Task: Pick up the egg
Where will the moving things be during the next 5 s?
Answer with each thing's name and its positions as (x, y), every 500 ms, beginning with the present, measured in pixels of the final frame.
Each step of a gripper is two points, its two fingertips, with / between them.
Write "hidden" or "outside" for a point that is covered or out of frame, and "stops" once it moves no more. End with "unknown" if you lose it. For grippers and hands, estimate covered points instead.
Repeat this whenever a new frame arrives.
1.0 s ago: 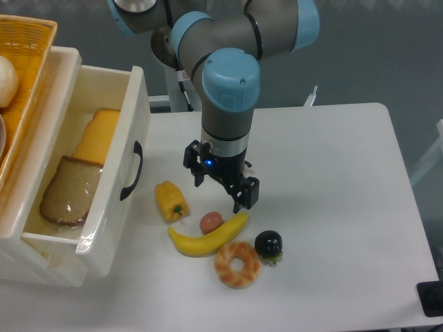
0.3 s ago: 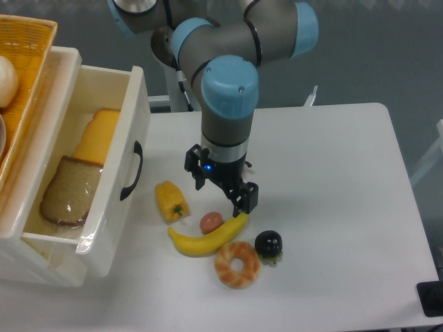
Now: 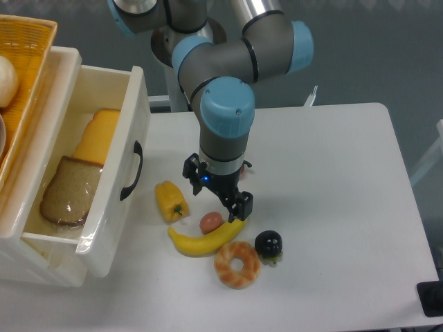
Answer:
glazed ring donut: (237, 264) (237, 264) (237, 264) (237, 264) (237, 264) (238, 266) (240, 269) (242, 272) stops
gripper: (232, 218)/(199, 193) (224, 220)/(194, 194) (215, 222)/(194, 191) (213, 221)/(193, 191) (213, 224)/(194, 194) (217, 231)/(197, 202) (217, 233)/(198, 203) (214, 230)/(201, 210) (212, 226)/(205, 216) (214, 229)/(209, 220) (221, 225)/(218, 218)

